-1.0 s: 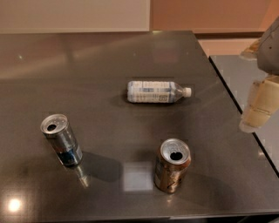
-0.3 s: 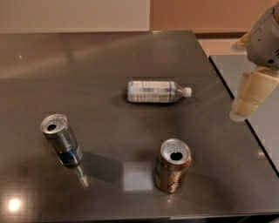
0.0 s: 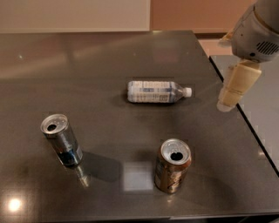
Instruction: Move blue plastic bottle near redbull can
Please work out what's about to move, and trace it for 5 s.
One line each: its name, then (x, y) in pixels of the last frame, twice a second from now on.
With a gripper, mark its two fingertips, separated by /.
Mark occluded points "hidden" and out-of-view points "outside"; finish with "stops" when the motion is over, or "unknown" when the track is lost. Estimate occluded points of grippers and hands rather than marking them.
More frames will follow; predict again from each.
robot gripper: (223, 108)/(220, 43) (205, 99)/(200, 41) (186, 95)/(180, 42) (178, 96)/(172, 45) (170, 98)/(164, 50) (163, 102)/(156, 56) (160, 113)/(153, 68) (160, 114)/(155, 76) (158, 106)/(155, 86) (158, 103)/(154, 82) (154, 102)/(148, 80)

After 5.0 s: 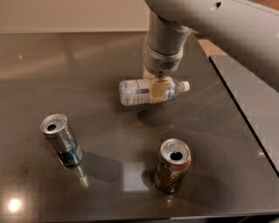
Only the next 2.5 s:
plastic bottle with blue and white label: (152, 91) (136, 103) (120, 115) (110, 120) (103, 122) (103, 125)
silver and blue Red Bull can: (62, 141) (62, 141) (62, 141) (62, 141) (61, 142) (57, 143)
robot gripper: (154, 102)/(148, 80) (141, 114)/(130, 93) (128, 126)/(112, 106) (120, 130)/(102, 111) (113, 131)/(96, 112) (126, 139)/(84, 100)

